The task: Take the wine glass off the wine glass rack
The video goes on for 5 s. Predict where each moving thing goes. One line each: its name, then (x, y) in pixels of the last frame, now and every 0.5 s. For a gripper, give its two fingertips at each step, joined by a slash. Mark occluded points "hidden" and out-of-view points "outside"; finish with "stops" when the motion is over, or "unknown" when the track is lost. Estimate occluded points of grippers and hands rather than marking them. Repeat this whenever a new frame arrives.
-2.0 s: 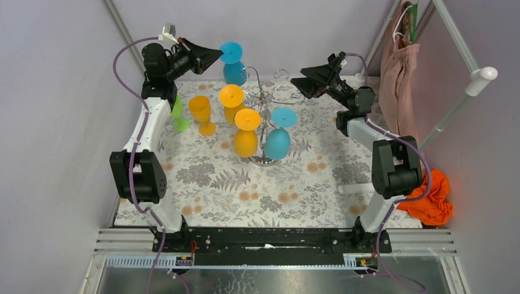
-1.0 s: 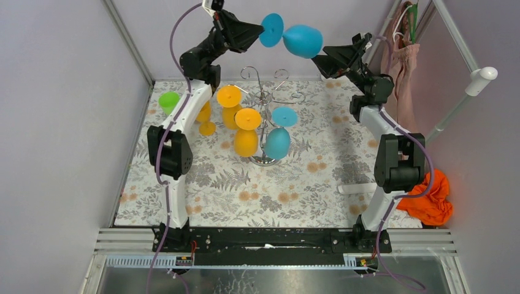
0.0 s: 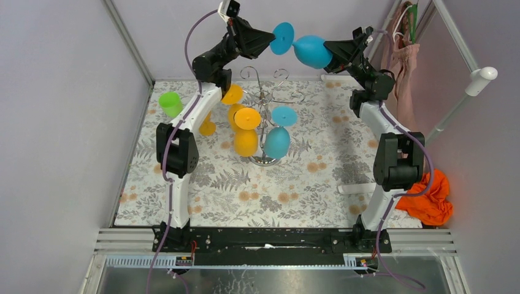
blue wine glass: (303, 47) (305, 48) (308, 49) (321, 49) (336, 21) (341, 81) (343, 104) (340, 113) stops
robot's left gripper: (272, 34)/(272, 34) (273, 35)/(273, 35) (274, 39)/(269, 35) (247, 26)/(242, 23) (218, 29)/(225, 25) (208, 86)/(219, 84) (200, 89)/(211, 86) (200, 92)/(211, 89) (201, 92)/(213, 89) (202, 94)/(215, 91) (199, 100)/(214, 93)
robot's right gripper: (325, 41)/(313, 48) (320, 41)/(315, 43) (317, 41)/(317, 41) (325, 44)/(325, 44) (329, 12)/(329, 12) (332, 71)/(333, 71) (335, 97)/(336, 97) (332, 107)/(332, 107) (331, 108)/(332, 108) (328, 109)/(337, 110) (334, 88)/(350, 90)

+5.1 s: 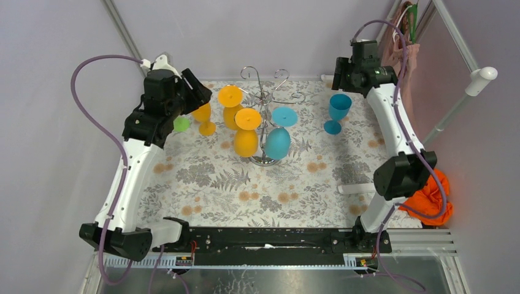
orange wine glass: (232, 107) (233, 106) (232, 106) (234, 105) (228, 107) (232, 104) (234, 104) (235, 101) (232, 100) (228, 95) (235, 94)
robot's left gripper: (200, 100)/(214, 92) (217, 100)/(226, 92) (224, 95)/(229, 91) (227, 95)/(227, 95) (222, 94)/(223, 93) (225, 93)/(225, 93) (224, 95)/(224, 95) (221, 92)/(221, 92) (220, 86)/(220, 86) (216, 83)/(216, 83) (224, 81)/(224, 81)

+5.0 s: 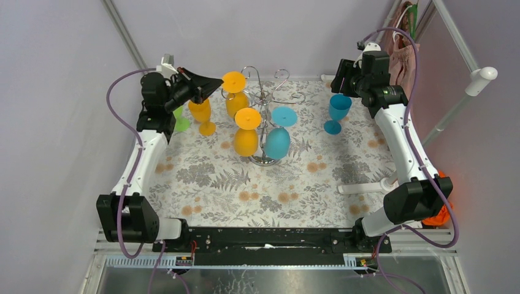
orange wine glass: (236, 94) (237, 101) (220, 106) (211, 89) (214, 43) (251, 33) (270, 44) (271, 45) (272, 49) (288, 44) (333, 24)
robot's left gripper: (225, 81)/(225, 81) (227, 88)/(227, 88) (221, 102)/(221, 102) (200, 88)/(200, 88) (191, 37)/(191, 37) (216, 31)/(216, 31) (228, 36)/(228, 36) (231, 36)/(231, 36) (231, 37)/(231, 37) (239, 41)/(227, 40) (228, 23)/(229, 17)
robot's right gripper: (332, 84)/(348, 87) (331, 85)/(347, 88) (330, 86)/(346, 89) (328, 86)/(344, 89) (323, 85)/(337, 88) (322, 50)/(327, 54) (320, 38)/(310, 43) (297, 42)/(284, 45) (283, 45)/(281, 45) (282, 49)/(282, 49) (321, 24)/(321, 24)

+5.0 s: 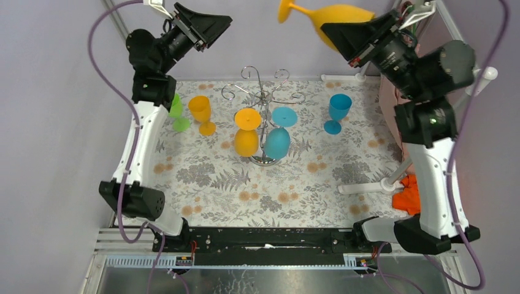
orange wine glass: (335, 24) (345, 60) (337, 80) (317, 96) (315, 113) (313, 118) stops
robot's left gripper: (227, 23)/(229, 17) (204, 56)/(215, 50) (199, 73)/(211, 67) (198, 76)/(211, 71) (199, 79)/(211, 73) (199, 83)/(211, 77) (199, 84)/(212, 78) (198, 85)/(211, 79) (208, 99)/(219, 93) (217, 112)/(225, 107) (217, 109)/(226, 104)
robot's right gripper: (322, 24)/(322, 24) (333, 52)/(333, 52) (329, 74)/(329, 74) (306, 93)/(307, 93) (306, 113)/(306, 113) (305, 117)/(305, 117) (303, 120)/(304, 120) (298, 119)/(307, 117) (301, 100)/(313, 98) (313, 96)/(324, 97) (294, 118)/(302, 120)

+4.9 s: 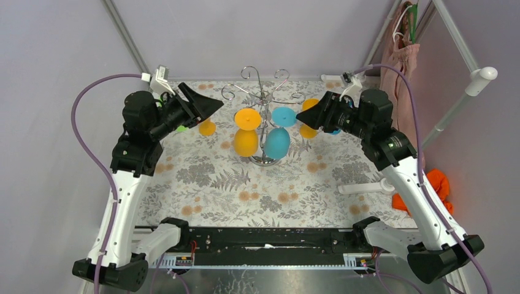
light blue wine glass: (280, 133) (279, 133) (283, 132) (278, 132) (280, 129) (284, 128) (281, 132) (275, 136) (276, 124) (282, 122) (294, 128)
robot's right gripper: (297, 116)/(305, 117) (291, 115)/(297, 117) (293, 115)/(300, 117) (290, 115)/(295, 117) (292, 114)/(292, 114) (292, 114)/(292, 114) (290, 116)/(290, 116) (283, 122)/(283, 122) (278, 113)/(278, 113) (292, 108)/(292, 108) (300, 117)/(300, 117)

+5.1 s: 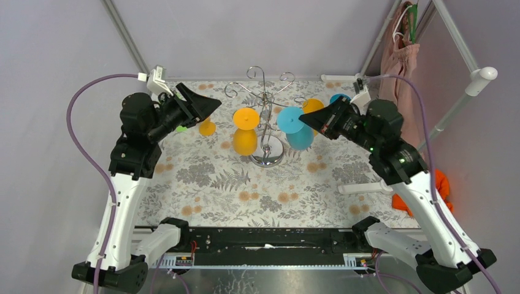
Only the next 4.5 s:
light blue wine glass: (296, 128) (287, 86) (264, 75) (254, 78) (240, 83) (231, 88) (223, 93) (177, 47) (149, 96) (162, 135)
robot's left gripper: (214, 107)/(224, 103) (235, 92)/(237, 94) (232, 86)/(226, 94) (231, 88)/(223, 97) (227, 91)/(220, 101) (219, 106)/(216, 112) (218, 108)/(218, 108) (176, 40)/(176, 40) (157, 86)/(157, 86) (174, 129)/(174, 129)
robot's right gripper: (301, 117)/(301, 117) (311, 82)/(311, 82) (291, 71)/(291, 71) (286, 70)/(286, 70) (277, 74)/(277, 74) (276, 83)/(276, 83) (276, 83)/(263, 86) (283, 95)/(279, 96) (281, 97)/(287, 99) (276, 100)/(284, 103)

